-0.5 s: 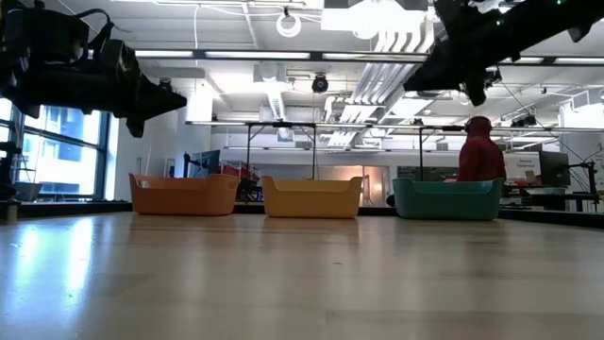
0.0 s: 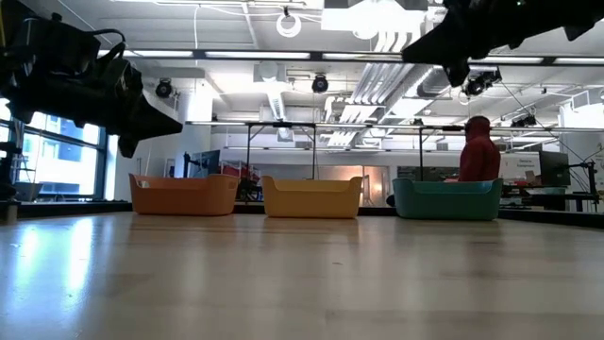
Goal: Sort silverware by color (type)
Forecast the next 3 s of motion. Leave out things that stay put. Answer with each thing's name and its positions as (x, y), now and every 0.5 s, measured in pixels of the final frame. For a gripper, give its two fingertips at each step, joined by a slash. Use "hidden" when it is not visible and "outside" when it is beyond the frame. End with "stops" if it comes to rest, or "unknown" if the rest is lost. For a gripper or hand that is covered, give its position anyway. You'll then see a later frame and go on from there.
robot's right gripper: (403, 56)/(403, 56) (456, 71)/(456, 71) (466, 98)/(466, 98) (461, 104)/(461, 104) stops

